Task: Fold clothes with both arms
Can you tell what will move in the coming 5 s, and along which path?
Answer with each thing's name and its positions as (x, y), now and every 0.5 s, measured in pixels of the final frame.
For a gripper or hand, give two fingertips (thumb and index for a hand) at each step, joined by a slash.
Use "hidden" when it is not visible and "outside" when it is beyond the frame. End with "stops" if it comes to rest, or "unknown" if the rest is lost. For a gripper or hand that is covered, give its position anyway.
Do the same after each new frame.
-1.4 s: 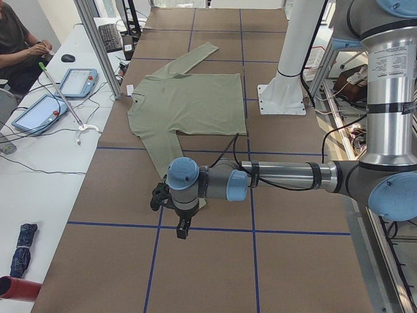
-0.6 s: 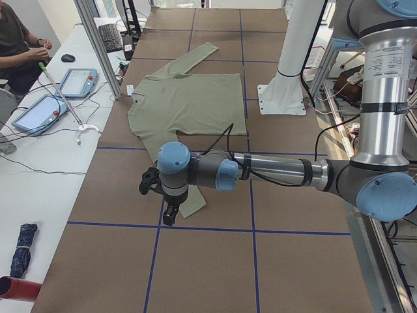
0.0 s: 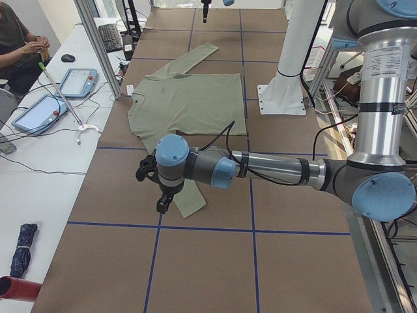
robot's left gripper: (165, 209)/(177, 188) (159, 203)/(173, 183) (158, 205)/(172, 186) (158, 206)/(172, 186) stops
robot's right gripper: (205, 23)/(205, 19) (208, 41)/(208, 36) (209, 46)/(209, 41) (210, 48)/(210, 43) (211, 48)/(211, 43) (212, 48)/(212, 44) (211, 47)/(211, 47) (204, 45)/(204, 44) (181, 45)/(181, 45) (163, 48)/(163, 48) (166, 61)/(166, 61)

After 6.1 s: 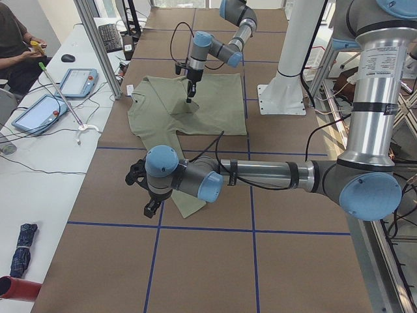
small yellow drink bottle: (38, 48) (35, 44) (30, 36) (17, 22) (9, 13) (8, 12) (23, 24) (37, 37) (52, 49) stops
hand on the left: (36, 52)/(41, 55) (33, 46)/(38, 50) (32, 47)/(37, 50) (36, 59)/(41, 63) (39, 67)/(43, 70) (39, 67)/(44, 70) (28, 68)/(33, 73) (18, 70)/(22, 76) (7, 72)/(10, 78) (11, 72)/(15, 82) (14, 72)/(19, 81)
hand on the right: (38, 44)/(44, 46) (37, 43)/(41, 46) (32, 37)/(36, 41) (19, 22)/(23, 23) (11, 13)/(15, 12) (10, 11)/(14, 10) (23, 24)/(27, 24) (36, 37)/(40, 38) (49, 50)/(53, 53) stops
robot's left gripper: (153, 212)/(166, 192) (148, 215)/(162, 196) (147, 211)/(159, 191) (162, 207)/(168, 187) (184, 212)/(184, 192) (191, 212)/(189, 194) (194, 216)/(192, 198) (195, 219)/(193, 201) (195, 217)/(193, 203) (194, 210)/(194, 207) (193, 199)/(193, 198)
robot's right gripper: (188, 103)/(188, 103) (190, 108)/(189, 103) (190, 104)/(190, 97) (192, 74)/(195, 67) (198, 48)/(199, 41) (202, 40)/(202, 33) stops

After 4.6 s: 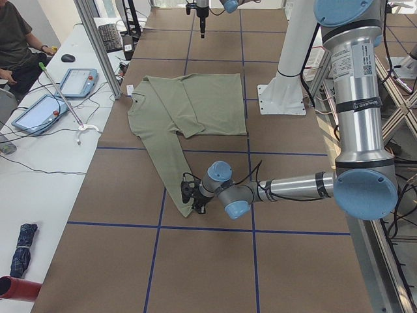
olive green long-sleeve shirt: (182, 116) (182, 114) (182, 113) (183, 109) (184, 105) stops
hand on the left: (12, 72)/(16, 82) (14, 72)/(19, 80) (17, 72)/(23, 79) (26, 69)/(31, 75) (36, 66)/(40, 72) (52, 54)/(57, 56) (65, 43)/(71, 42) (67, 44)/(74, 44) (68, 45)/(75, 45) (67, 43)/(75, 42) (70, 42)/(78, 42)
robot's left gripper: (194, 208)/(194, 207) (192, 196)/(192, 195) (173, 166)/(173, 165) (152, 107)/(152, 106) (176, 63)/(176, 63) (198, 58)/(198, 57) (202, 61)/(202, 61) (206, 66)/(204, 55) (205, 79)/(204, 66) (208, 102)/(209, 89) (215, 114)/(216, 100)
robot's right gripper: (203, 39)/(203, 32) (203, 38)/(204, 31) (208, 35)/(209, 28) (213, 29)/(214, 21) (213, 26)/(214, 19) (212, 25)/(213, 19) (210, 26)/(211, 20) (208, 27)/(209, 21) (208, 38)/(210, 33) (219, 61)/(222, 55) (236, 74)/(238, 68)

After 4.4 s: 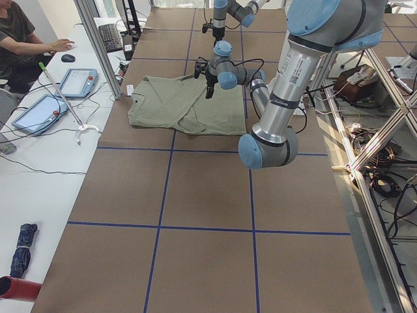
hand on the left: (66, 43)/(74, 42) (70, 42)/(78, 42) (73, 41)/(81, 41) (72, 41)/(79, 41) (67, 42)/(73, 42) (68, 41)/(74, 42) (66, 40)/(71, 42) (62, 40)/(67, 41) (54, 50)/(59, 52) (47, 60)/(50, 63) (41, 67)/(44, 72)
robot's left gripper: (207, 100)/(208, 87) (215, 114)/(216, 100) (215, 113)/(216, 99) (215, 112)/(216, 98) (215, 111)/(216, 97) (215, 111)/(216, 98) (215, 112)/(216, 99) (214, 115)/(215, 101) (224, 122)/(222, 109) (243, 131)/(239, 119) (247, 135)/(243, 123)
robot's right gripper: (217, 59)/(220, 53) (235, 74)/(237, 67) (240, 77)/(241, 70) (239, 78)/(241, 71) (238, 79)/(239, 71) (238, 79)/(239, 73) (238, 79)/(239, 76) (238, 77)/(238, 77) (236, 74)/(236, 74) stops

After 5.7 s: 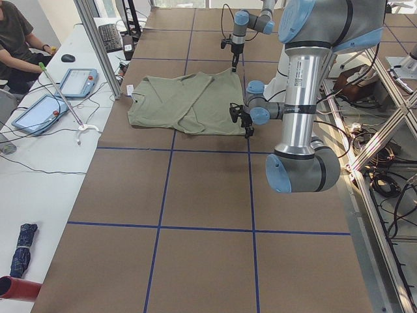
olive green long-sleeve shirt: (187, 104) (187, 104) (187, 104) (187, 104) (187, 104) (187, 104) (193, 102) (200, 99) (205, 96) (201, 97) (196, 98)
robot's left gripper: (246, 137)/(243, 127) (244, 136)/(241, 128) (242, 136)/(239, 130) (242, 134)/(239, 129) (242, 135)/(240, 130) (242, 134)/(241, 131) (242, 127)/(242, 127) (246, 118)/(246, 117) (264, 107)/(264, 107) (257, 104)/(257, 104) (223, 103)/(223, 103)
robot's right gripper: (234, 72)/(234, 72) (234, 72)/(234, 72) (234, 72)/(234, 72) (234, 72)/(234, 72) (234, 72)/(234, 72) (233, 72)/(233, 72) (233, 68)/(233, 68) (239, 59)/(239, 59) (251, 51)/(251, 51) (241, 49)/(241, 49) (219, 47)/(219, 47)

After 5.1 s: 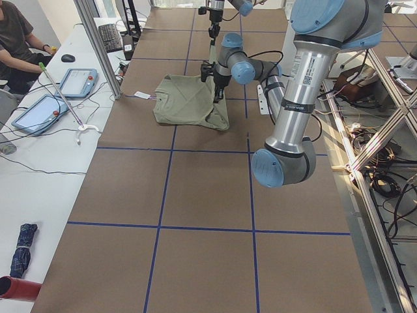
olive green long-sleeve shirt: (194, 98) (190, 99) (187, 99) (185, 99) stops
robot's left gripper: (213, 103)/(213, 102) (182, 105)/(182, 105) (166, 116)/(166, 116) (160, 122)/(160, 121) (158, 124)/(158, 124) (157, 124)/(157, 124) (157, 124)/(156, 118) (154, 124)/(154, 111) (156, 120)/(157, 107) stops
robot's right gripper: (211, 45)/(211, 45) (184, 51)/(185, 51) (175, 60)/(175, 60) (171, 63)/(172, 63) (170, 64)/(170, 63) (168, 62)/(168, 62) (168, 63)/(171, 62) (171, 66)/(178, 62) (190, 69)/(196, 65) (198, 72)/(204, 67) (202, 74)/(207, 69)

